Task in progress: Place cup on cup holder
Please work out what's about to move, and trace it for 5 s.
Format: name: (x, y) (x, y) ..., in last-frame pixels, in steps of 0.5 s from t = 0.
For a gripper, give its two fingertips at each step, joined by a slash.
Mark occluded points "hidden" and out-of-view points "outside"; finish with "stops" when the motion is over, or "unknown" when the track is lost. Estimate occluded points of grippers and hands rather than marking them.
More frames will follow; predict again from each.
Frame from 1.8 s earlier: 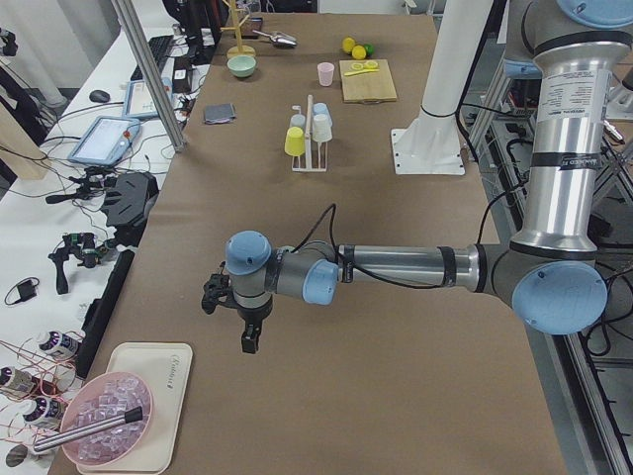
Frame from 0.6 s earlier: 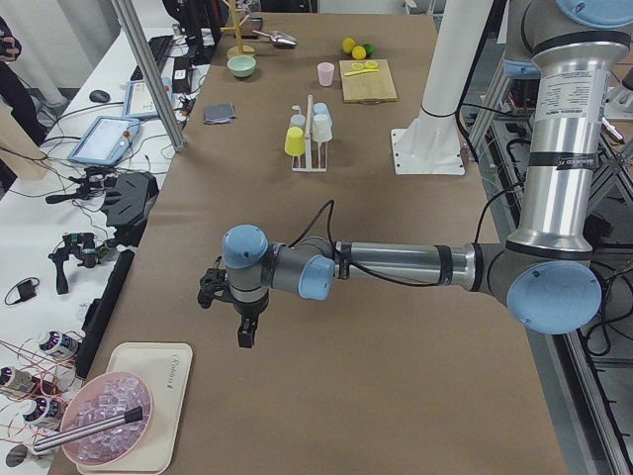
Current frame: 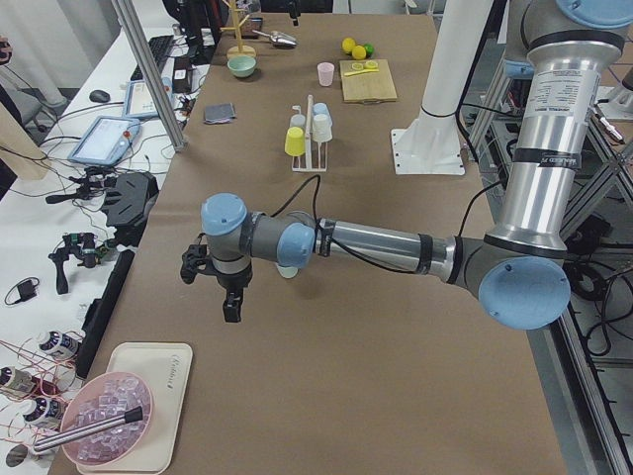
robot's left gripper: (237, 322)/(244, 291) (222, 297)/(230, 269) (201, 278)/(208, 252) (194, 264)/(200, 239) (187, 262)/(193, 237) (183, 240)/(190, 217) (193, 217)/(203, 198) (213, 221)/(223, 204) (226, 241)/(238, 223) (241, 254)/(256, 237) (255, 258)/(271, 241)
robot's right gripper: (296, 26)/(299, 17) (292, 40)/(293, 31) (293, 52)/(294, 42) (301, 66)/(302, 56) (310, 75)/(310, 65) (313, 82)/(312, 72) (315, 83)/(314, 73) (317, 81)/(316, 71) (319, 82)/(318, 73) (322, 85)/(321, 75) (325, 85)/(323, 76)

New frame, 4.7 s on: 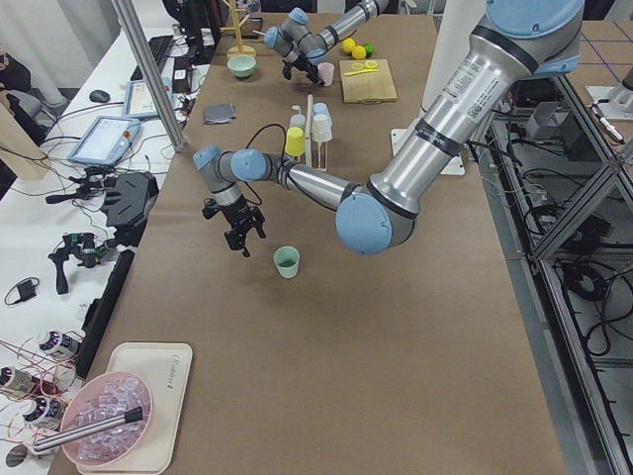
green cup: (287, 261) (287, 261) (287, 261) (287, 261) (287, 261) (287, 261) (288, 260) (278, 255) (260, 237) (239, 217) (218, 197)
pink cup: (325, 74) (326, 74) (326, 73) (321, 68) (316, 63) (309, 54) (300, 42) (296, 34) stops
robot's left gripper: (248, 257)/(263, 239) (258, 259)/(274, 242) (264, 263)/(282, 247) (272, 270)/(290, 255) (276, 275)/(294, 260) (279, 275)/(297, 261) (281, 274)/(295, 262) (270, 267)/(282, 254) (253, 255)/(265, 240) (226, 231)/(238, 216) (202, 211)/(214, 195)
robot's right gripper: (324, 85)/(322, 75) (326, 85)/(325, 76) (328, 84)/(327, 77) (327, 84)/(327, 77) (319, 76)/(319, 69) (308, 63)/(308, 57) (300, 52)/(300, 47) (295, 43)/(295, 40) (292, 39)/(291, 38) stops

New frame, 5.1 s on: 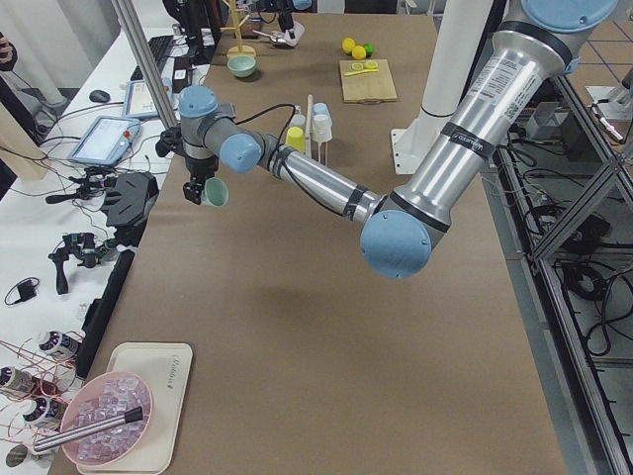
green cup: (213, 192) (210, 164) (209, 136) (223, 101) (243, 81) (270, 85) (294, 89) (301, 96) (307, 103) (308, 110) (314, 111)
robot's left gripper: (198, 204)/(209, 188) (190, 172)/(201, 156) (192, 141)/(206, 124) (210, 107)/(224, 91) (235, 84)/(248, 67) (258, 83)/(270, 67) (287, 97)/(299, 81) (296, 108)/(307, 92) (298, 109)/(309, 94) (298, 118)/(309, 102) (305, 118)/(316, 102)
robot's right gripper: (293, 40)/(289, 42) (293, 40)/(289, 43) (294, 43)/(290, 47) (293, 40)/(288, 47) (294, 37)/(288, 46) (296, 37)/(288, 48) (297, 29)/(290, 42) (295, 26)/(287, 40) (295, 31)/(286, 44) (295, 32)/(285, 46) (293, 35)/(283, 50)

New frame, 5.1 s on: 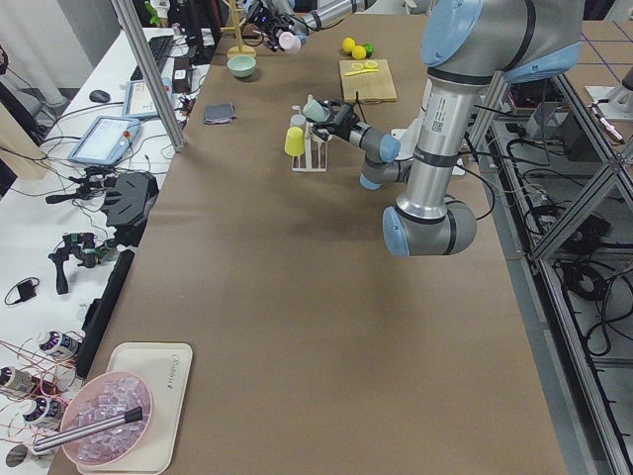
green cup: (315, 111) (315, 114) (315, 117) (315, 120) (320, 139) hidden hidden hidden hidden (322, 142) (322, 142)
pink cup: (289, 43) (287, 44) (288, 47) (289, 50) (296, 65) (297, 70) (297, 73) (297, 76) (297, 77) (298, 78) (299, 83)
robot's left gripper: (306, 118)/(316, 103) (307, 122)/(317, 107) (305, 127)/(315, 111) (305, 128)/(317, 108) (305, 126)/(318, 105) (292, 116)/(306, 95) (261, 114)/(277, 94) (228, 132)/(243, 112) (206, 163)/(220, 142) (194, 198)/(206, 175) (187, 230)/(199, 206)
robot's right gripper: (293, 35)/(283, 50) (291, 35)/(281, 50) (291, 38)/(280, 52) (297, 46)/(286, 61) (302, 58)/(291, 73) (303, 62)/(292, 76) (302, 63)/(291, 76) (303, 69)/(292, 83) (305, 70)/(294, 83) (303, 68)/(292, 82) (304, 74)/(293, 87)

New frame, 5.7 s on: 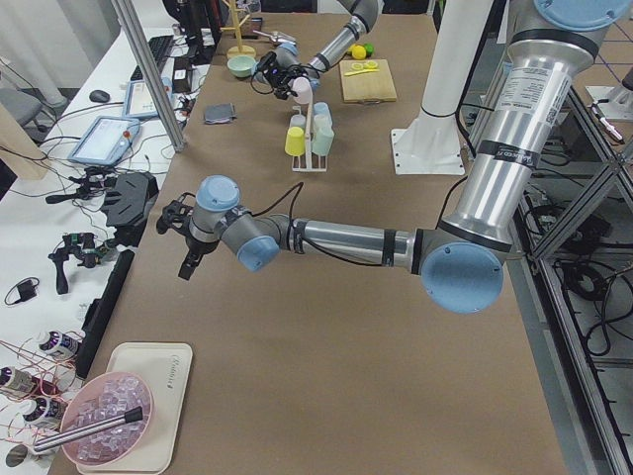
pink cup: (302, 90) (302, 91) (302, 92) (302, 94) (302, 96) (301, 99) (301, 101) (302, 108) (304, 115) stops
robot's left gripper: (186, 274)/(202, 248) (193, 303)/(208, 273) (220, 336)/(230, 303) (240, 353)/(247, 319) (256, 356)/(260, 320) (267, 363)/(269, 328) (269, 368)/(271, 332) (270, 369)/(271, 333) (274, 370)/(275, 334) (279, 374)/(279, 338) (282, 383)/(281, 346)
robot's right gripper: (308, 81)/(297, 94) (308, 84)/(297, 97) (308, 84)/(297, 97) (307, 85)/(296, 98) (306, 88)/(295, 101) (305, 91)/(294, 105) (305, 91)/(294, 105) (305, 89)/(291, 106) (303, 86)/(288, 103) (293, 64)/(278, 82) (290, 51)/(275, 67)

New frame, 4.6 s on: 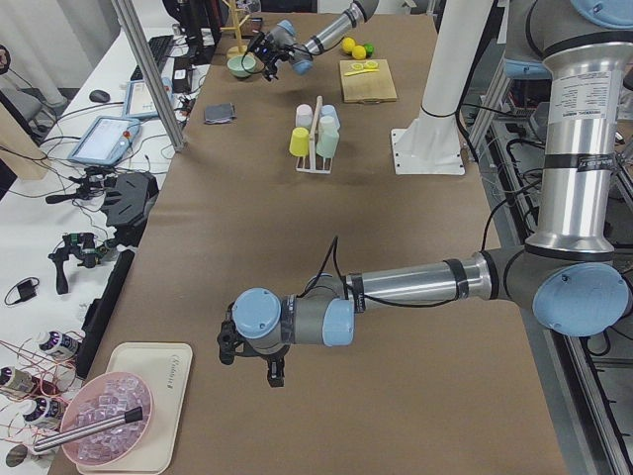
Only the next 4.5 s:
robot's left gripper: (280, 375)/(279, 338) (282, 386)/(281, 349) (286, 404)/(285, 367) (289, 406)/(287, 369) (290, 406)/(288, 368) (288, 402)/(287, 365) (290, 396)/(289, 359) (292, 392)/(291, 355) stops
robot's right gripper: (292, 61)/(277, 78) (290, 50)/(276, 66) (296, 39)/(283, 55) (305, 28)/(296, 44) (301, 26)/(297, 38) (306, 22)/(305, 28) (315, 21)/(315, 20) (318, 20)/(317, 16) (314, 23)/(314, 17) (312, 24)/(311, 18)

